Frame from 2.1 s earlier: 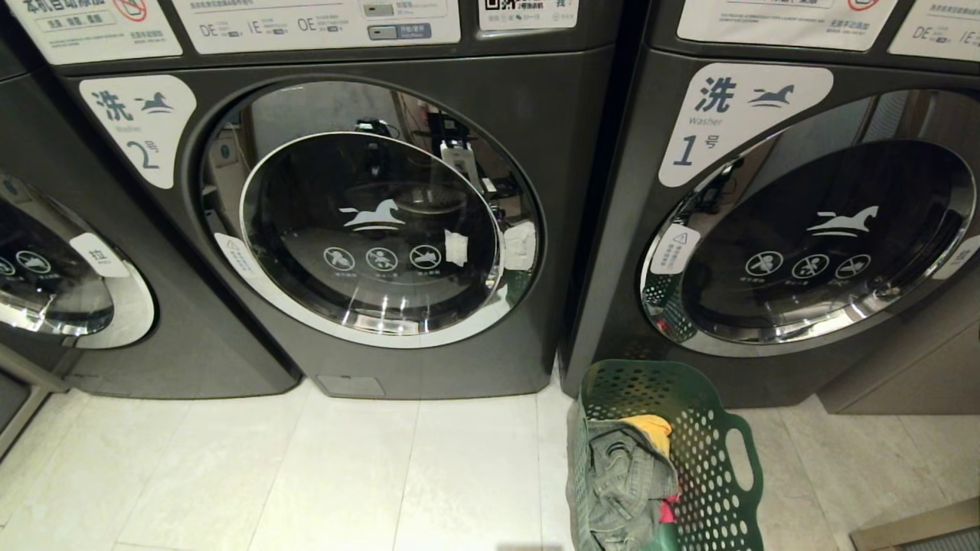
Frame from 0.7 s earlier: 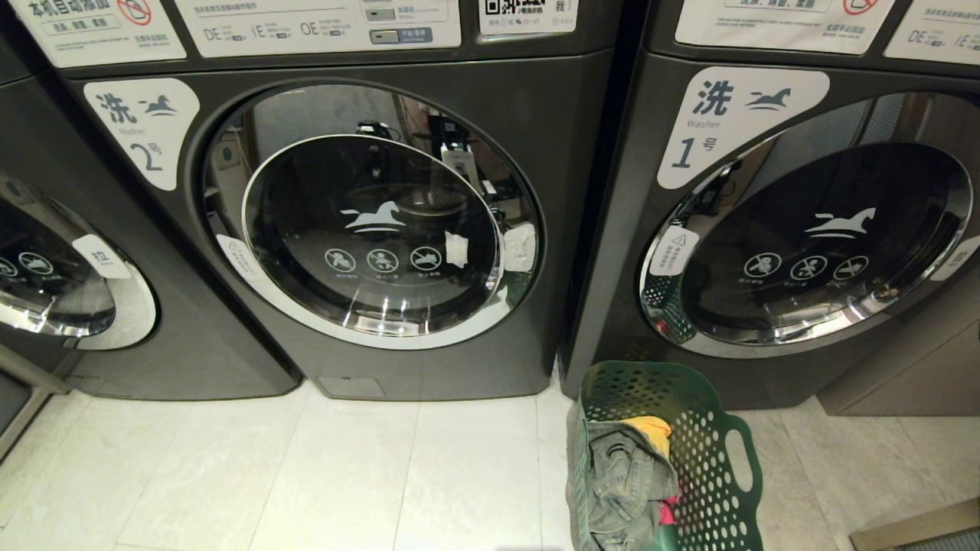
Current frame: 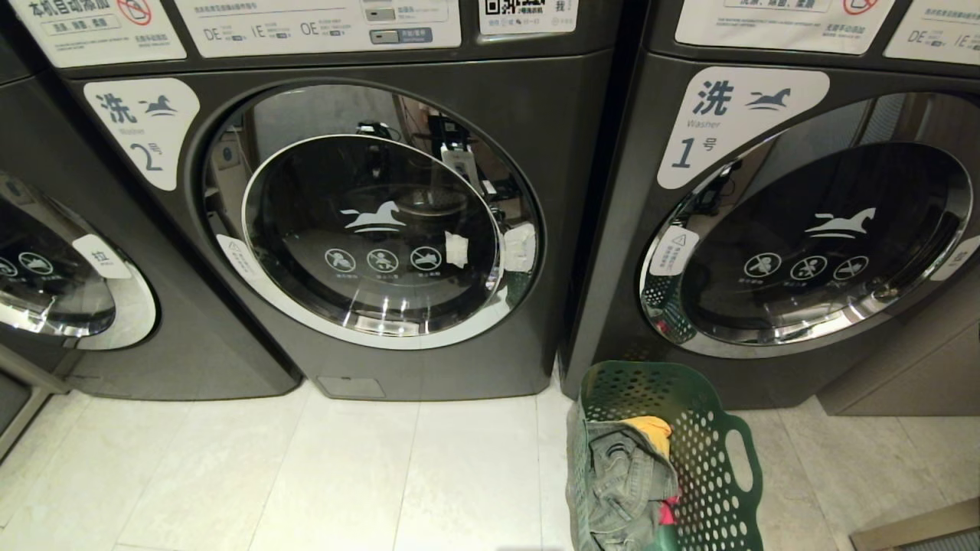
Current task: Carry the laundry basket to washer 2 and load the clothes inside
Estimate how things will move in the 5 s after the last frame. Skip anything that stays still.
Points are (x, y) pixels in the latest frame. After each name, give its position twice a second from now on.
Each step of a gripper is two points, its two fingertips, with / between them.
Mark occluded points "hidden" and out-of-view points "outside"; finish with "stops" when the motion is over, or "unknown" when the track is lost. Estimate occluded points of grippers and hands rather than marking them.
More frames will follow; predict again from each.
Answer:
round glass washer door: (371, 217) (355, 217) (323, 218) (289, 218) (260, 219) (260, 219) (260, 219) (260, 219) (253, 211) (241, 199) (233, 190)

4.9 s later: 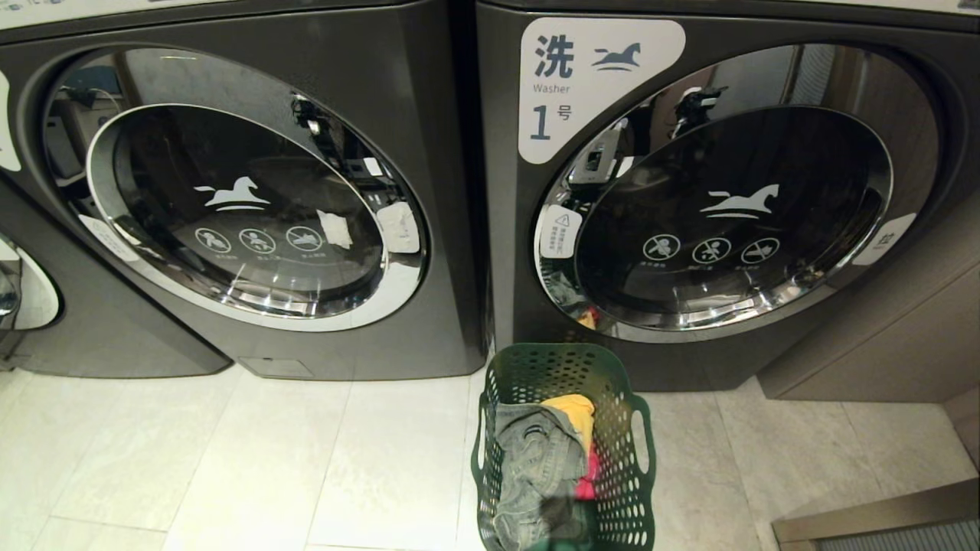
robot's left gripper: outside outside (211, 322)/(243, 324) (273, 263)/(311, 277) (311, 273)/(345, 301) (349, 280)/(378, 315) (344, 264)/(379, 294) (356, 247)/(391, 278) (364, 239)/(399, 270) (373, 236)/(408, 266) (378, 233)/(413, 262)

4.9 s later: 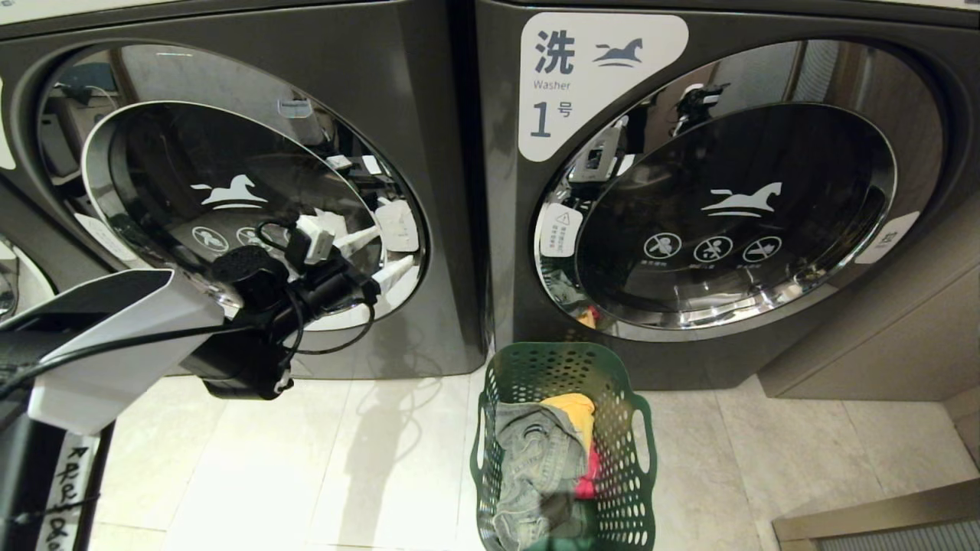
robot's left gripper: (378, 234)/(413, 263) (386, 233)/(419, 262) (392, 234)/(422, 262) (378, 218)/(407, 245) (380, 219)/(407, 249) (378, 217)/(406, 246) (382, 223)/(411, 253) (387, 227)/(414, 258) (395, 231)/(419, 264) (402, 230)/(426, 263) (411, 235)/(431, 272)

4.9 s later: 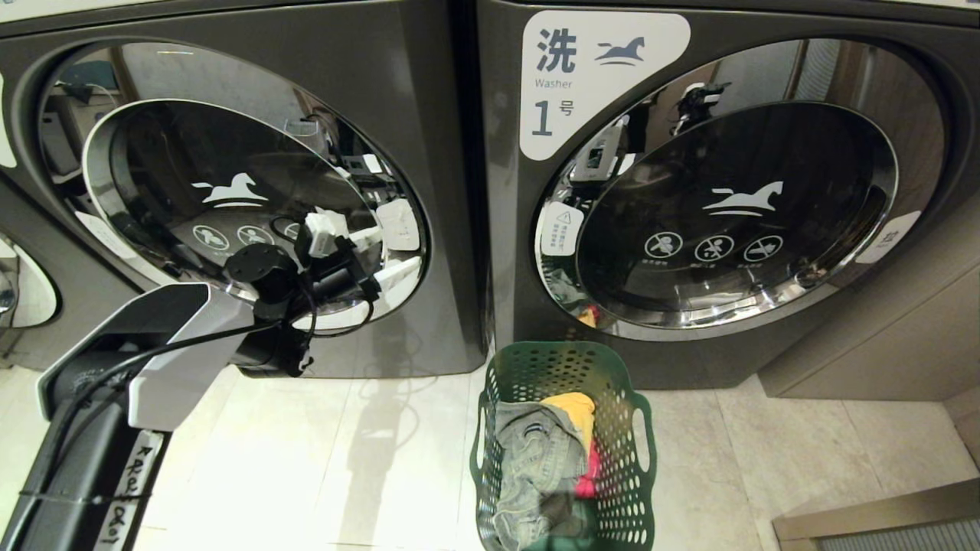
robot's left gripper: (409, 235)/(429, 271) (428, 238)/(448, 277) (429, 242)/(448, 281) (431, 250)/(447, 289) (430, 263)/(445, 302) (419, 262)/(436, 299) (361, 252)/(381, 284) (326, 246)/(347, 276) (307, 265)/(328, 296) (330, 258)/(354, 291) (353, 248)/(382, 276)

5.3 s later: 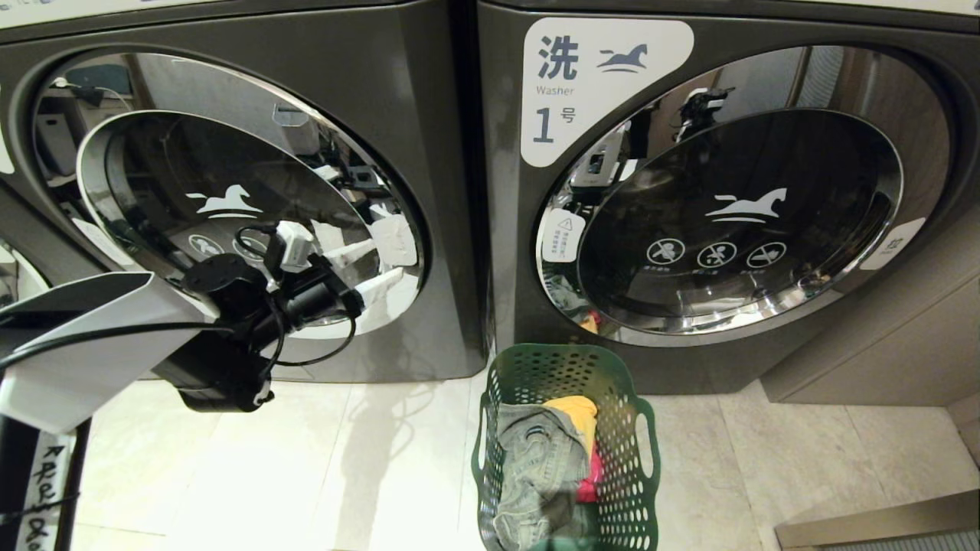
round glass washer door: (227, 196) (227, 196) (227, 196) (227, 196) (223, 198) (220, 199) (217, 203) (192, 236) (136, 318) (88, 373) (52, 394)
robot's left gripper: (367, 246)/(396, 274) (373, 247)/(403, 274) (378, 251)/(407, 278) (394, 251)/(421, 278) (396, 258)/(422, 287) (343, 257)/(371, 282) (218, 220)/(255, 240) outside outside outside outside

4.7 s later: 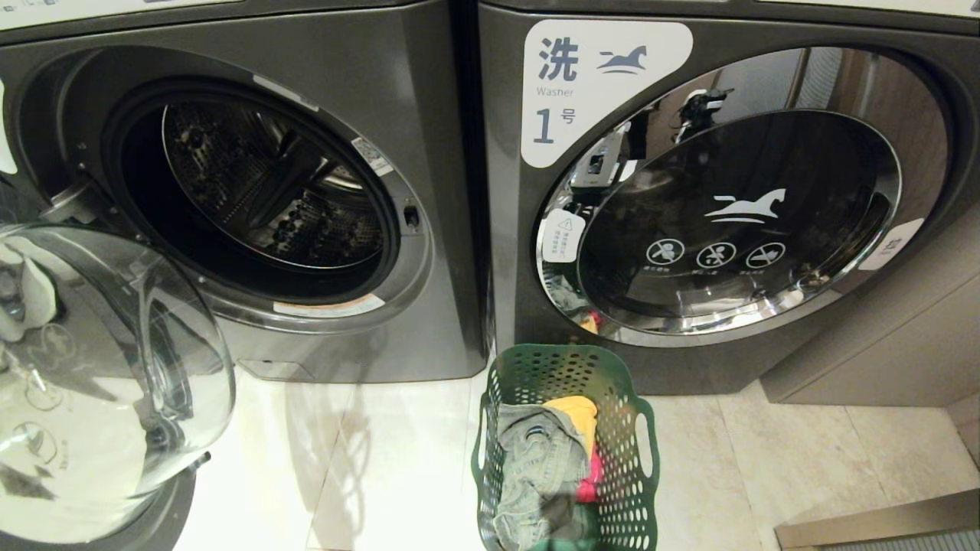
round glass washer door: (73, 387) (42, 396) (29, 394) (16, 391) (7, 380) (5, 362) (5, 340) (8, 315) stops
robot's left gripper: outside outside outside outside outside outside (26, 479)/(31, 478) outside outside outside outside

